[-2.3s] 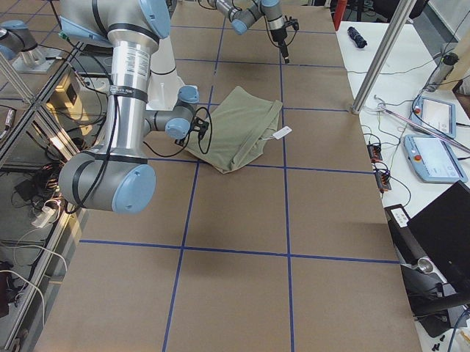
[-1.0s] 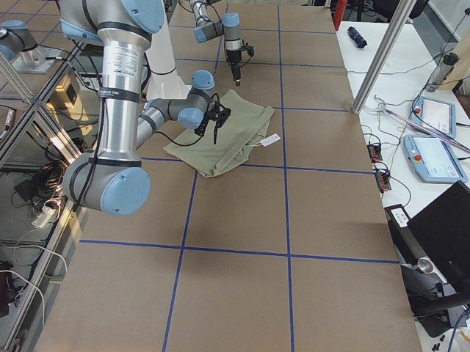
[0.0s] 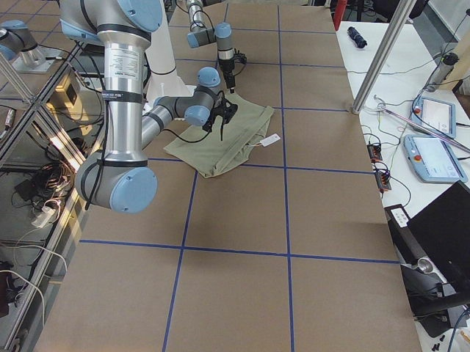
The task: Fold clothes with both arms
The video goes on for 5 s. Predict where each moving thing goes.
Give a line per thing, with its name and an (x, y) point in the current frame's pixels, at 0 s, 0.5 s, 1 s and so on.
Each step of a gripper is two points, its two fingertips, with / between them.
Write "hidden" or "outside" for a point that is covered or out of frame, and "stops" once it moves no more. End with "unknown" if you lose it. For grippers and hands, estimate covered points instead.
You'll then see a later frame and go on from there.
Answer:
olive green shirt: (221, 133) (221, 133) (223, 133) (238, 124) (258, 112) (267, 108) (272, 107) stops
robot's left gripper: (230, 89)/(233, 94) (231, 92)/(233, 95) (233, 93)/(233, 93) (257, 84)/(257, 84) (293, 80)/(293, 80) (316, 83)/(316, 83) (321, 82)/(322, 86) (319, 71)/(321, 77) (300, 55)/(300, 61) (294, 47)/(293, 53) (292, 48)/(291, 54)
robot's right gripper: (221, 117)/(211, 131) (221, 118)/(211, 132) (222, 119)/(211, 133) (223, 118)/(213, 132) (227, 116)/(216, 130) (231, 112)/(222, 126) (234, 115)/(225, 129) (243, 112)/(239, 125) (245, 108)/(245, 120) (238, 109)/(240, 120) (235, 112)/(237, 123)

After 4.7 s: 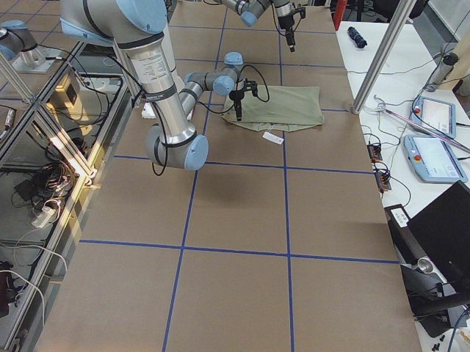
robot's right gripper: (237, 110)/(239, 121) (234, 114)/(236, 125) (233, 118)/(234, 128) (232, 124)/(233, 136) (232, 128)/(233, 139) (251, 116)/(252, 127) (264, 110)/(266, 121) (266, 113)/(267, 123) (264, 118)/(266, 128) (265, 122)/(266, 133) (262, 132)/(263, 143)

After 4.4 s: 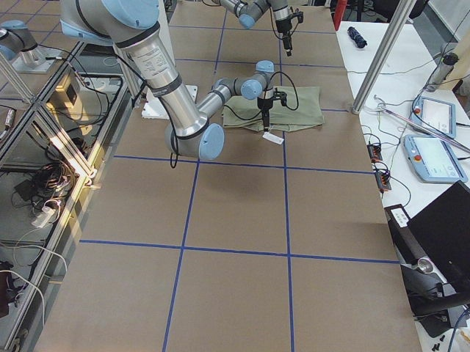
robot's left gripper: (290, 51)/(289, 57) (289, 52)/(288, 58) (289, 52)/(288, 58) (289, 53)/(288, 58) (290, 52)/(288, 57) (290, 52)/(288, 57) (289, 52)/(288, 57) (273, 62)/(274, 66) (244, 75)/(248, 78) (235, 78)/(240, 84) (229, 81)/(233, 88)
robot's right gripper: (264, 121)/(266, 131) (262, 131)/(264, 142) (269, 124)/(271, 134) (284, 121)/(286, 132) (293, 123)/(295, 133) (298, 128)/(300, 138) (301, 126)/(304, 136) (285, 116)/(287, 127) (254, 106)/(253, 119) (243, 106)/(240, 119) (242, 106)/(239, 119)

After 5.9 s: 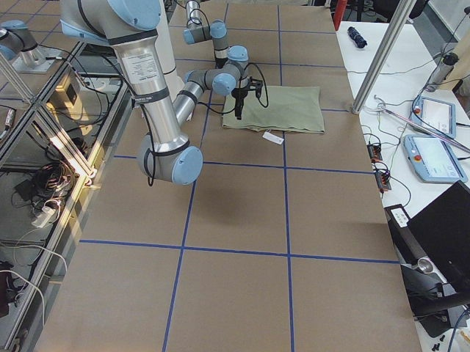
robot's left gripper: (227, 86)/(230, 90) (228, 87)/(230, 89) (228, 87)/(228, 87) (225, 87)/(225, 87) (222, 88)/(223, 88) (221, 88)/(221, 88) (221, 89)/(221, 89) (221, 89)/(221, 89) (221, 89)/(221, 89) (220, 88)/(220, 88) (211, 81)/(211, 81)
robot's right gripper: (241, 106)/(239, 119) (241, 106)/(239, 119) (240, 106)/(238, 118) (231, 102)/(226, 115) (224, 105)/(215, 116) (226, 113)/(216, 123) (229, 118)/(219, 128) (228, 119)/(220, 127) (226, 122)/(223, 125) (226, 117)/(225, 118) (220, 106)/(219, 107)

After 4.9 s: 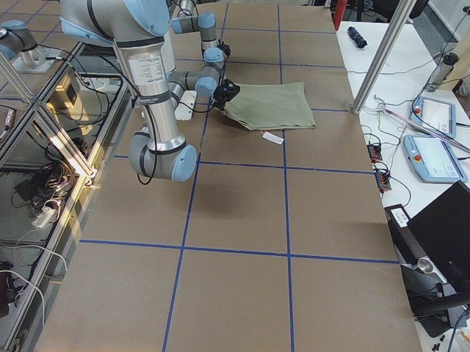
robot's left gripper: (215, 84)/(215, 85) (205, 74)/(205, 74) (226, 67)/(226, 67) (251, 68)/(251, 68) (267, 69)/(267, 69) (289, 68)/(291, 70) (297, 56)/(303, 62) (296, 46)/(299, 53) (295, 41)/(297, 48) stops
robot's right gripper: (224, 109)/(223, 110) (212, 100)/(211, 101) (230, 97)/(229, 98) (259, 97)/(258, 98) (280, 104)/(279, 105) (292, 105)/(289, 109) (297, 96)/(286, 108) (282, 90)/(273, 101) (274, 98)/(269, 109) (290, 105)/(287, 116) (307, 107)/(305, 119)

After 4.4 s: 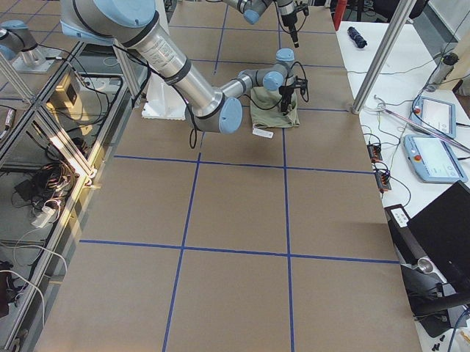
robot's left gripper: (295, 41)/(297, 48) (295, 41)/(297, 48) (295, 37)/(295, 43) (294, 10)/(290, 19) outside outside outside outside stops
robot's right gripper: (287, 104)/(284, 115) (305, 108)/(303, 119) (314, 108)/(313, 120) (315, 134)/(317, 150) (299, 182)/(307, 203) (273, 218)/(279, 242) (252, 234)/(253, 261) (244, 237)/(243, 265) (243, 239)/(241, 266) (253, 232)/(250, 259) (256, 231)/(254, 258)

